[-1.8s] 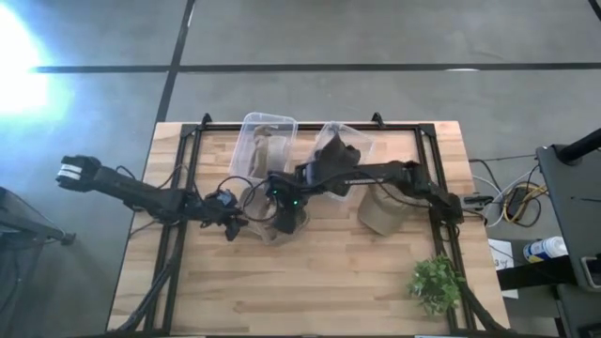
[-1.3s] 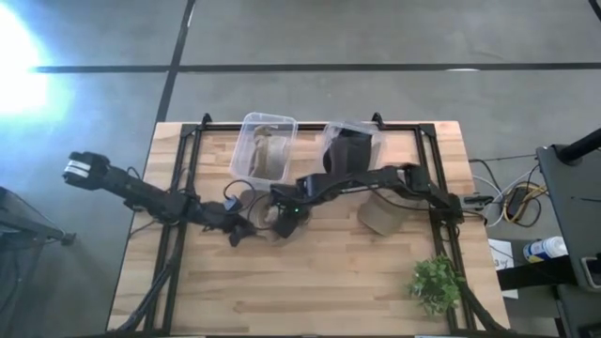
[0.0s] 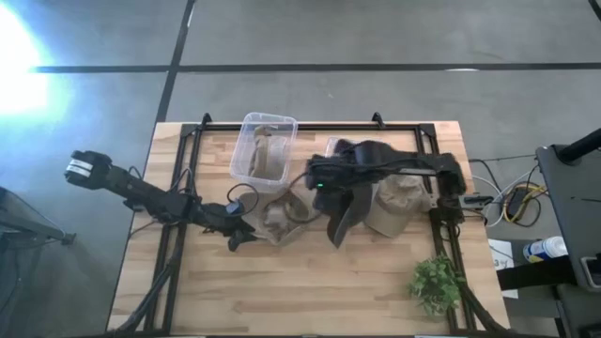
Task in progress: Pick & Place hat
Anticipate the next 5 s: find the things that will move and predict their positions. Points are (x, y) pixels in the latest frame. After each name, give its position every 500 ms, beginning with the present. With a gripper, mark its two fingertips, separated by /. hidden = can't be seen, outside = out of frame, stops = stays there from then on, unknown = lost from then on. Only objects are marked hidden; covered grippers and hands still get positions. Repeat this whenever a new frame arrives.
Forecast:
black cap: (344, 204) (344, 204) (344, 204) (341, 213) (341, 198) (339, 172) (337, 164) stops
clear plastic bin: (347, 176) (346, 176) (346, 176) (341, 191) (336, 188) (335, 168) (334, 159) stops
robot's right gripper: (323, 183)/(326, 175) (339, 184)/(342, 167) (344, 178)/(346, 166) (341, 161)/(342, 160) (341, 151)/(341, 151) (338, 132)/(339, 128) (335, 131)/(337, 121) (337, 123)/(342, 110) (349, 203)/(353, 187) (377, 250)/(383, 236) (375, 238)/(382, 227)

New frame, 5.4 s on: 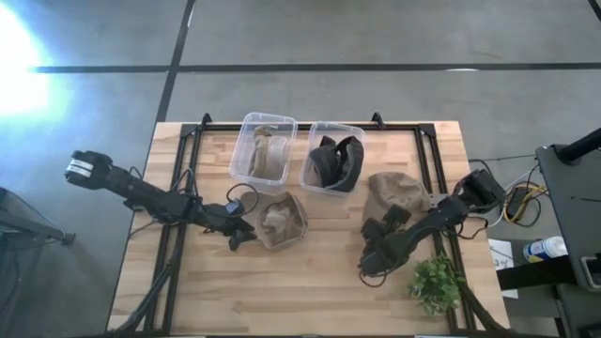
tan cap: (394, 205) (389, 202) (377, 205) (320, 224) (295, 169) (283, 159) (270, 149) stops
robot's left gripper: (254, 230)/(257, 237) (254, 230)/(257, 237) (253, 230)/(257, 237) (254, 230)/(257, 237) (253, 234)/(250, 238) (210, 206)/(194, 208) (200, 195)/(182, 199) (209, 199)/(193, 203) (213, 201)/(198, 205) (231, 213)/(221, 215) (234, 247)/(230, 255)
robot's right gripper: (376, 230)/(383, 219) (383, 215)/(389, 210) (373, 219)/(374, 218) (355, 206)/(355, 206) (320, 152)/(320, 151) (290, 143)/(290, 143) (277, 150)/(277, 150) (271, 159)/(271, 159) (268, 158)/(266, 153) (281, 158)/(277, 147) (312, 194)/(307, 183)

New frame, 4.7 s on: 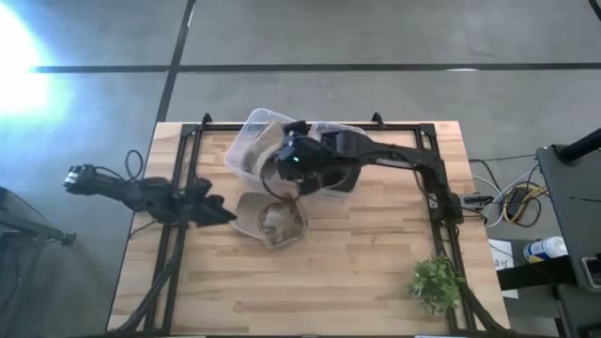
tan cap: (271, 219) (270, 219) (269, 219) (269, 219) (278, 224) (287, 231) (285, 228) (295, 235) (304, 241) (305, 244) (314, 257)
robot's left gripper: (240, 221)/(235, 224) (235, 252)/(230, 260) (243, 255)/(237, 263) (246, 233)/(244, 245) (252, 238)/(252, 250) (280, 252)/(277, 263) (259, 229)/(261, 241) (280, 254)/(285, 262) (291, 272)/(291, 281) (272, 239)/(274, 251) (290, 275)/(290, 287)
robot's right gripper: (287, 164)/(284, 152) (318, 203)/(313, 192) (313, 243)/(313, 231) (287, 249)/(290, 238) (294, 253)/(297, 243) (307, 271)/(310, 260) (309, 270)/(313, 259) (311, 281)/(318, 273) (313, 286)/(322, 284) (313, 281)/(322, 281) (322, 280)/(331, 279)

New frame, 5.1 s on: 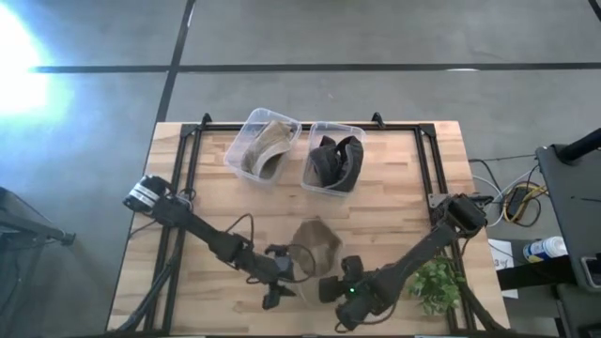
tan cap: (316, 260) (322, 260) (322, 258) (317, 259) (314, 265) (312, 267) (311, 269) (313, 275) (292, 253) (275, 146) (277, 134)
robot's left gripper: (296, 281)/(295, 293) (299, 275)/(296, 288) (312, 251)/(308, 264) (294, 244)/(294, 256) (291, 257)/(296, 266) (290, 258)/(296, 267) (289, 262)/(295, 272) (289, 261)/(294, 270) (264, 239)/(263, 249) (229, 205)/(222, 216) (222, 169)/(218, 182)
robot's right gripper: (327, 282)/(337, 280) (340, 291)/(349, 289) (343, 336)/(351, 331) (341, 316)/(350, 314) (333, 303)/(342, 301) (330, 299)/(339, 297) (322, 295)/(329, 294) (333, 296)/(333, 296) (324, 253)/(324, 253) (318, 148)/(318, 148) (306, 107)/(306, 107)

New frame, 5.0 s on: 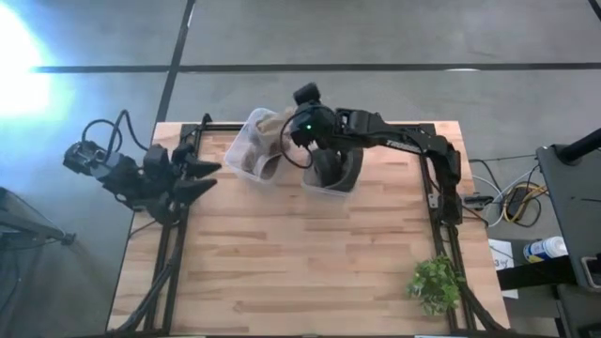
tan cap: (277, 134) (268, 143) (260, 148) stops
robot's left gripper: (222, 169)/(218, 182) (227, 168)/(224, 181) (244, 177)/(244, 189) (249, 180)/(249, 192) (249, 181)/(249, 193) (240, 171)/(239, 182) (243, 163)/(245, 172) (247, 158)/(254, 163) (247, 163)/(254, 163) (250, 158)/(257, 159) (261, 164)/(261, 174)
robot's right gripper: (306, 107)/(306, 107) (284, 119)/(283, 118) (274, 128)/(273, 128) (268, 136)/(267, 135) (266, 136)/(264, 133) (269, 137)/(264, 131) (271, 137)/(266, 130) (268, 142)/(264, 133) (273, 142)/(269, 130) (290, 139)/(288, 123) (324, 161)/(322, 144)

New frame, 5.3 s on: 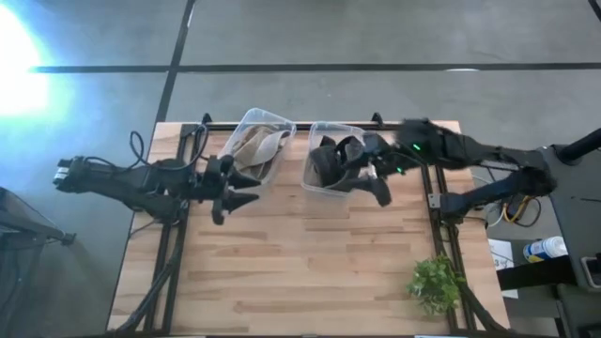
robot's left gripper: (260, 181)/(259, 193) (253, 197)/(250, 206) (243, 205)/(236, 214) (244, 204)/(237, 214) (245, 207)/(238, 216) (235, 200)/(230, 209) (236, 189)/(233, 197) (239, 195)/(237, 203) stops
robot's right gripper: (340, 183)/(338, 169) (366, 197)/(365, 186) (369, 199)/(368, 187) (372, 195)/(373, 185) (371, 205)/(373, 195) (379, 189)/(380, 180) stops

